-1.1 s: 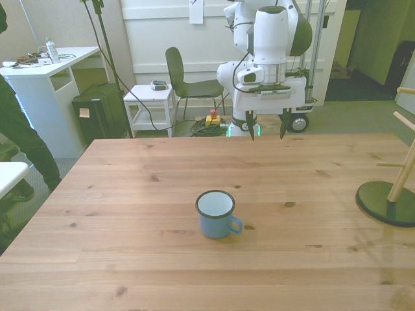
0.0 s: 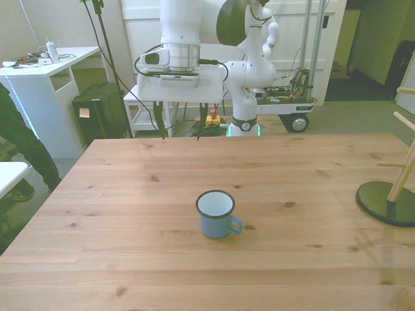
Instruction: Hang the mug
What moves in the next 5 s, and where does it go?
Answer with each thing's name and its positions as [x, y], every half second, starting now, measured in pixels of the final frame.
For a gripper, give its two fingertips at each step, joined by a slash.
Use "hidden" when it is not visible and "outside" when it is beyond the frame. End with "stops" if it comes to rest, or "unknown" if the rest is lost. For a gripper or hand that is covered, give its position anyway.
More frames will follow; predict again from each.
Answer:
blue enamel mug: [217, 214] [217, 214] [217, 214] [217, 215] [219, 216] [220, 216] [222, 216] [235, 207] [261, 185] [291, 135] [324, 102]
robot gripper: [163, 139]/[198, 141] [166, 172]/[203, 171] [169, 205]/[208, 201] [182, 222]/[221, 217] [187, 229]/[225, 222] [193, 230]/[220, 225] [200, 228]/[214, 226] [215, 217]/[220, 216] [241, 192]/[246, 191] [272, 141]/[278, 141] [302, 111]/[308, 110]

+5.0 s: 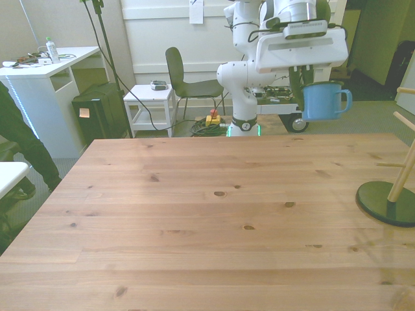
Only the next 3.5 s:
blue enamel mug: [324, 102] [351, 92] [369, 95] [380, 100] [391, 106] [396, 111] [397, 117] [398, 120]
robot gripper: [302, 111]/[308, 110] [330, 103]/[336, 102] [346, 106]/[352, 105] [357, 112]/[363, 111] [368, 118]/[374, 117] [370, 122]/[379, 121] [359, 122]/[374, 121] [346, 121]/[367, 121]

